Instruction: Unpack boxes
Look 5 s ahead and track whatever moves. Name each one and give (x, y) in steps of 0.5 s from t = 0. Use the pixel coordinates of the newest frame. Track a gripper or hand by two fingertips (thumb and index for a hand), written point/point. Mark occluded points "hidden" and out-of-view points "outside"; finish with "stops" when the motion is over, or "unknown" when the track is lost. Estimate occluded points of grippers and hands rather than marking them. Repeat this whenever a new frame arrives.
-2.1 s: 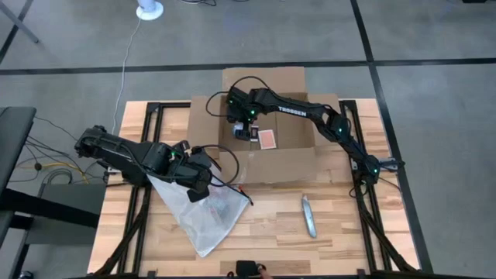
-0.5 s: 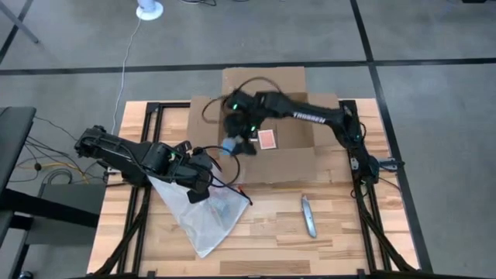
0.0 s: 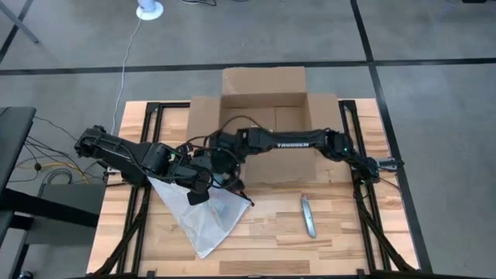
right gripper: (209, 174)/(205, 164) (211, 175)/(206, 163) (238, 142)/(237, 128) (251, 126)/(251, 112) (253, 137)/(253, 121) (254, 140)/(253, 125) (253, 141)/(253, 126) (252, 142)/(253, 127) (253, 138)/(252, 124) (256, 133)/(253, 120) (255, 131)/(253, 117)

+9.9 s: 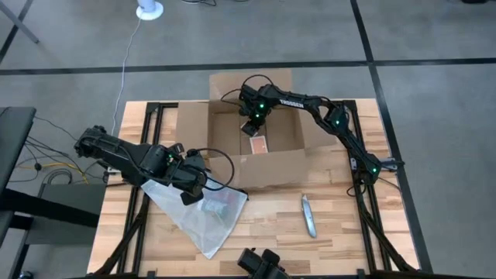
small black and white pack: (251, 129) (250, 127) (251, 125) (252, 123) (251, 122) (249, 122) (246, 123) (244, 124) (244, 124) (244, 124) (224, 159)
right gripper: (250, 133)/(257, 121) (251, 131)/(257, 119) (251, 129)/(256, 117) (250, 126)/(255, 116) (249, 126)/(255, 116) (247, 126)/(256, 117) (246, 126)/(252, 118) (246, 125)/(247, 119) (247, 124)/(245, 120) (248, 123)/(246, 119) (229, 158)/(226, 153)

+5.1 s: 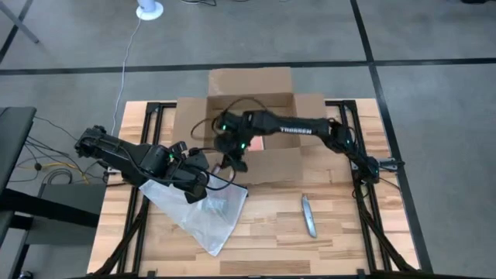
red deck of playing cards: (255, 142) (255, 142) (255, 142) (255, 142) (255, 139) (254, 134) (253, 130) stops
right gripper: (224, 167)/(221, 162) (215, 174)/(210, 167) (241, 148)/(240, 138) (255, 135)/(256, 124) (253, 138)/(254, 130) (253, 134)/(254, 128) (254, 128)/(253, 124) (253, 126)/(253, 122) (251, 127)/(255, 119) (248, 125)/(259, 117) (245, 123)/(263, 115)
human hand: outside outside outside outside outside (273, 276)/(277, 265) (274, 275)/(279, 264) (270, 272)/(273, 260) (269, 271)/(273, 255) outside outside

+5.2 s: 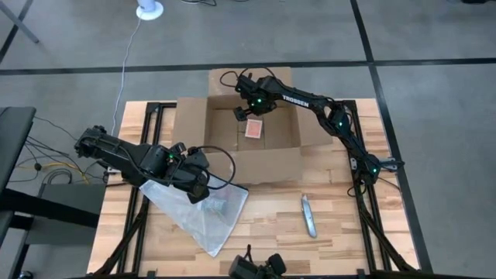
red deck of playing cards: (253, 129) (253, 129) (253, 129) (249, 130) (245, 131) (244, 129) (245, 128) (245, 127) (244, 136) (229, 157) (220, 172)
right gripper: (243, 122)/(264, 115) (239, 124)/(263, 117) (242, 128)/(264, 126) (240, 131)/(259, 131) (239, 132)/(253, 133) (240, 133)/(252, 131) (242, 133)/(253, 129) (245, 133)/(254, 127) (247, 141)/(248, 133) (233, 161)/(229, 152) (225, 173)/(221, 164)

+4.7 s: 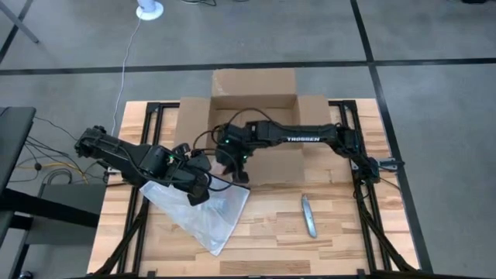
open cardboard box: (255, 130) (256, 131) (258, 131) (258, 131) (267, 125) (272, 127) (270, 132) stops
white mesh zipper pouch: (198, 203) (199, 206) (200, 208) (201, 212) (201, 212) (201, 212) (201, 212) (201, 212) (201, 212) (208, 215) (221, 222)
red deck of playing cards: (219, 167) (220, 175) (221, 183) (221, 188) (220, 188) (220, 188) (221, 189) (221, 189) (220, 191) (222, 194) (227, 201)
left gripper: (206, 174)/(208, 172) (205, 177)/(207, 176) (204, 181)/(206, 180) (201, 188)/(203, 187) (200, 190)/(202, 188) (200, 191)/(202, 189) (199, 193)/(201, 192) stops
right gripper: (222, 171)/(219, 162) (226, 175)/(222, 165) (230, 178)/(224, 167) (242, 166)/(238, 156) (253, 154)/(250, 146) (254, 157)/(252, 150) (244, 171)/(242, 165) (235, 196)/(232, 190) (230, 198)/(228, 192) (232, 199)/(229, 194) (235, 203)/(230, 196)

